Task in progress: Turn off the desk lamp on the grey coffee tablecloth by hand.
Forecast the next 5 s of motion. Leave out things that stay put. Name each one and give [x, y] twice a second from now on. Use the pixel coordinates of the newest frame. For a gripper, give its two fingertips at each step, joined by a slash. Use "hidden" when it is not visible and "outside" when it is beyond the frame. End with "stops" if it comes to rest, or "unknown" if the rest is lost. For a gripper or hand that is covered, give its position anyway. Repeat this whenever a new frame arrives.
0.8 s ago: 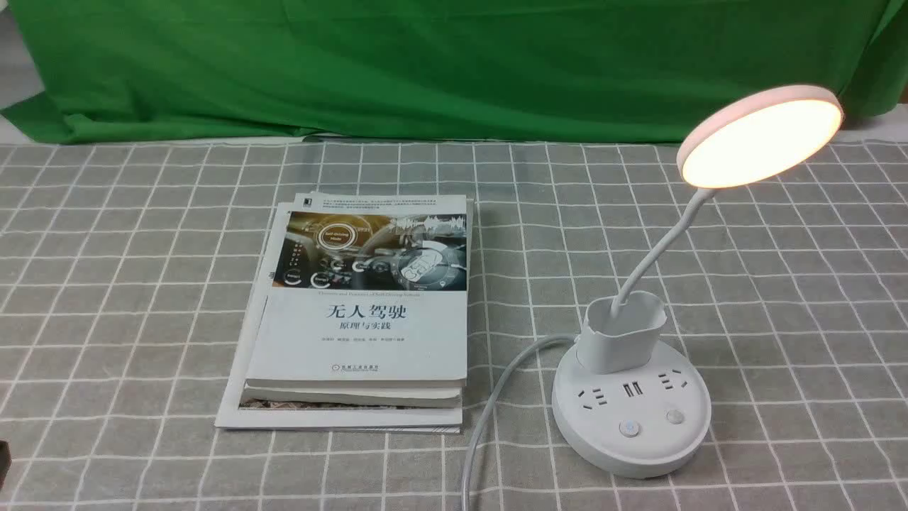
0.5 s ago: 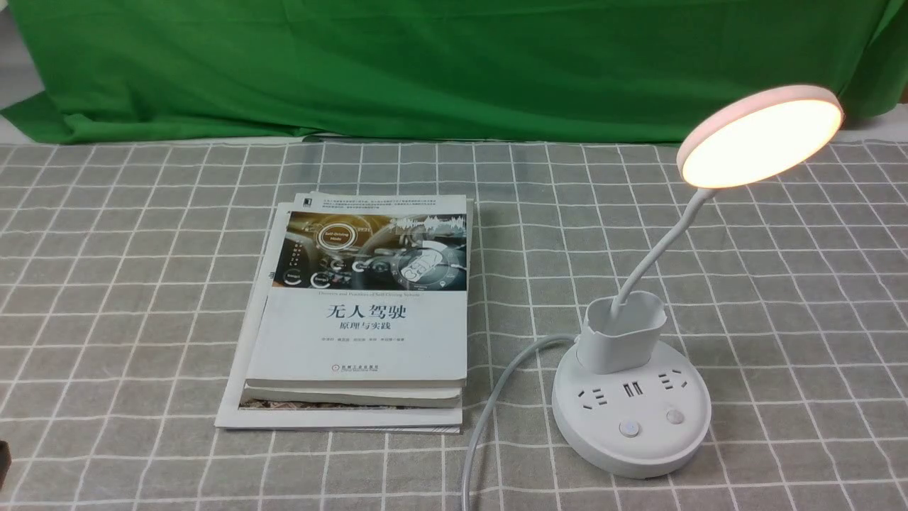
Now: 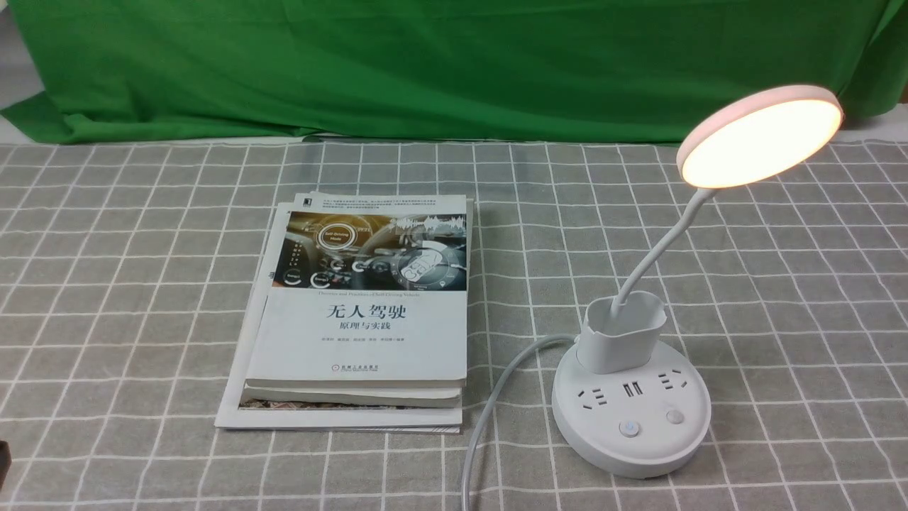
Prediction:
robot's right gripper: outside outside outside outside [775, 422]/[782, 421] [673, 384]/[678, 382] [661, 404]/[667, 402] [661, 378]/[666, 377] [664, 404]/[667, 402] [678, 376]/[681, 375] [675, 410]/[678, 409]

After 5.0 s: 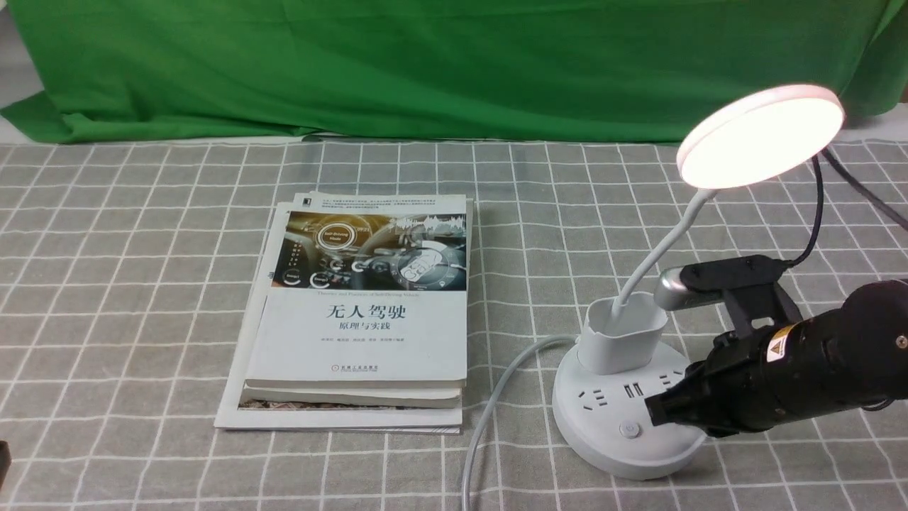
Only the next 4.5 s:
robot's right gripper: [675, 410]/[678, 409] [674, 415]/[677, 414] [698, 379]/[701, 378] outside outside outside outside outside outside outside

